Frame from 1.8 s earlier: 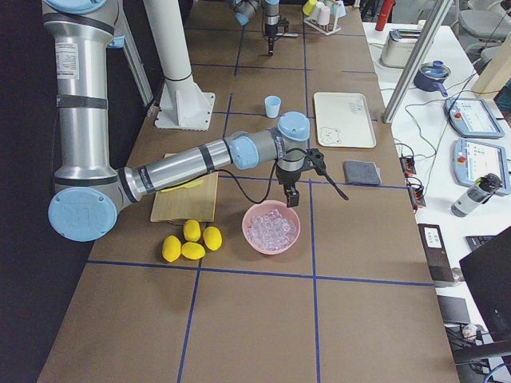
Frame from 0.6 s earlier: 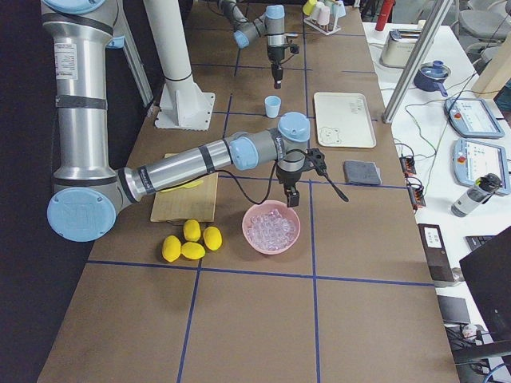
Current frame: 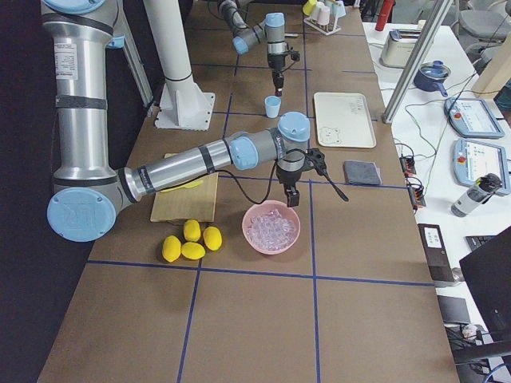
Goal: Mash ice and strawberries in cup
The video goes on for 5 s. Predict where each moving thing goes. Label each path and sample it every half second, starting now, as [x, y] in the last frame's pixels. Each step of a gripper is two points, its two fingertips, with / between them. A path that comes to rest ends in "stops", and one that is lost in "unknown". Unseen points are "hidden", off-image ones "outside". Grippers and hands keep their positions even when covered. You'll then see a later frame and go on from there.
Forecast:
robot's left gripper: [278, 96]/[279, 97] [277, 96]/[279, 98] [276, 92]/[279, 96] [278, 78]/[280, 82] [286, 49]/[284, 55] [289, 33]/[288, 40] [290, 28]/[289, 36] [288, 29]/[288, 37] [288, 32]/[288, 40] [288, 34]/[287, 41] [287, 37]/[287, 41]

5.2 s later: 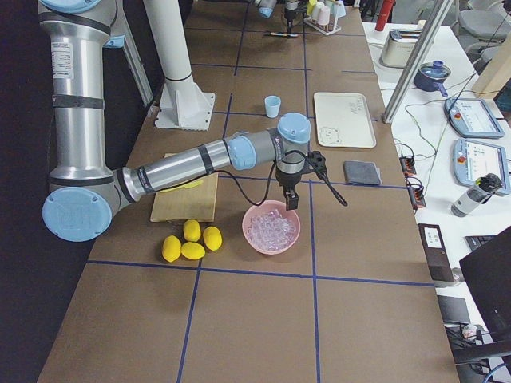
metal muddler with black tip: [281, 34] [283, 33] [280, 36] [277, 46] [278, 62] [278, 73] [279, 79] [278, 84] [276, 90] stops
robot's left gripper: [287, 38]/[287, 41] [288, 40]/[288, 42] [291, 38]/[289, 38] [285, 53]/[282, 54] [287, 62]/[282, 63] [288, 69]/[284, 71] [287, 72]/[283, 75] [284, 80]/[280, 83] [283, 85]/[279, 87] [282, 85]/[278, 88] [282, 81]/[277, 83]

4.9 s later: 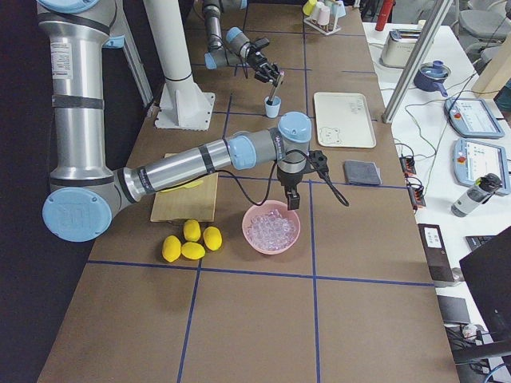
metal muddler with black tip: [275, 90] [274, 75] [281, 67] [290, 60] [288, 49] [285, 38] [282, 29] [281, 30] stops
robot's left gripper: [282, 83]/[278, 85] [281, 68]/[277, 71] [285, 60]/[281, 63] [299, 59]/[296, 62] [296, 43]/[294, 46] [292, 30]/[291, 33] [287, 32]/[287, 35] stops
robot's right gripper: [284, 186]/[291, 208] [285, 185]/[291, 208] [285, 186]/[291, 208] [284, 187]/[290, 209] [283, 189]/[289, 212] [279, 201]/[282, 225] stops

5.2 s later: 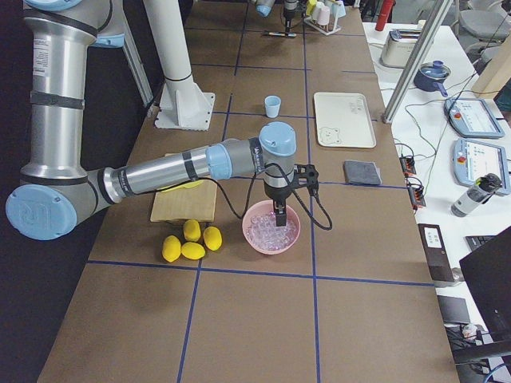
robot's left gripper: [286, 34]/[285, 38] [286, 31]/[285, 39] [291, 19]/[290, 26] outside outside outside outside outside stops
robot's right gripper: [278, 199]/[281, 224] [278, 199]/[281, 224] [275, 201]/[279, 226] [272, 208]/[277, 234] [270, 216]/[274, 242] [262, 228]/[266, 254] [259, 234]/[263, 261] [262, 235]/[266, 263] stops

